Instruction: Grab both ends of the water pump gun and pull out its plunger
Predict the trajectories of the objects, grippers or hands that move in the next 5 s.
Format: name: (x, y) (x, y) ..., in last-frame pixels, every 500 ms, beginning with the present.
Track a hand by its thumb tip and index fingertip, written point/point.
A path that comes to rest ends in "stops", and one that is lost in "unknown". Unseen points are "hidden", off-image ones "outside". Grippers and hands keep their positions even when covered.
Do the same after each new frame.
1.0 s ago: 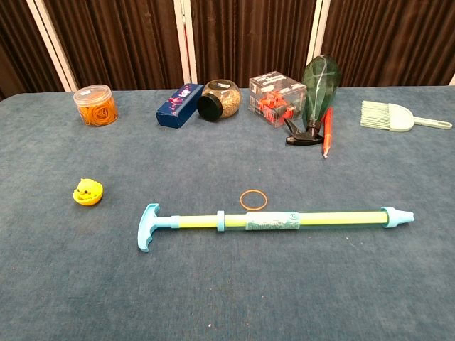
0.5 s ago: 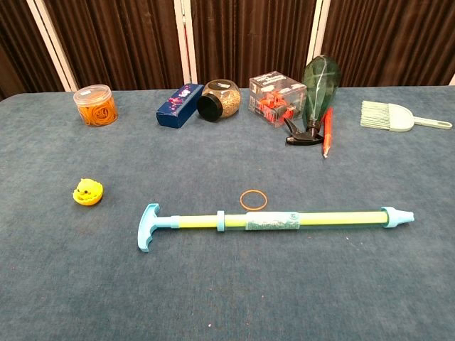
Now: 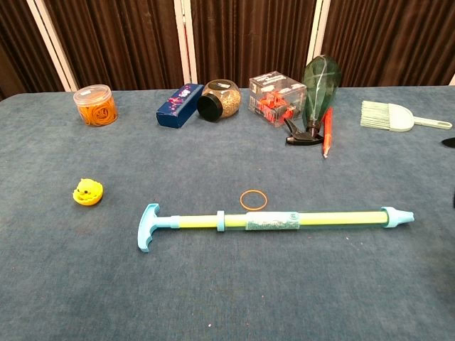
blue and green water pump gun: (272, 221) (272, 221) (272, 221) (272, 221) (272, 222) (276, 217) (292, 188) (301, 180) (306, 175) (313, 170) (322, 166)
left robot hand: outside outside outside outside outside outside (14, 190)/(36, 139) (113, 189)/(127, 147) (172, 190)/(182, 151) (202, 198)/(210, 163) (214, 197)/(218, 173)
right robot hand: (454, 240)/(454, 206) (422, 234)/(407, 202) (386, 229)/(373, 199) (368, 232)/(357, 203) (362, 233)/(354, 212) (365, 226)/(357, 207) (384, 195)/(378, 174) (395, 185)/(389, 163) (400, 178)/(394, 156) (408, 173)/(401, 152) (417, 169)/(411, 148)

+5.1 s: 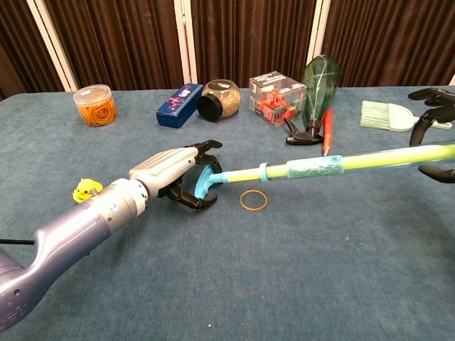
blue and green water pump gun: (323, 166) (326, 152) (319, 142) (313, 141) (310, 138) (306, 139) (301, 146) (296, 165) (292, 192) (291, 210) (288, 228)
yellow toy chick: (87, 189) (87, 189) hidden (87, 189) (87, 189) (87, 189) (87, 189) (87, 189) (86, 190) (89, 196) (107, 202)
left robot hand: (215, 197)/(218, 175) (210, 174)/(213, 168) (189, 162)/(191, 158) (162, 161)/(166, 157) (139, 157)/(144, 153) (121, 160)/(126, 155) (110, 162)/(115, 158) (118, 180)/(128, 148) (134, 207)/(154, 134) (136, 213)/(166, 143) (99, 195)/(136, 118)
right robot hand: (419, 168)/(413, 148) (426, 156)/(420, 135) (439, 144)/(434, 124) outside outside outside outside outside outside outside outside

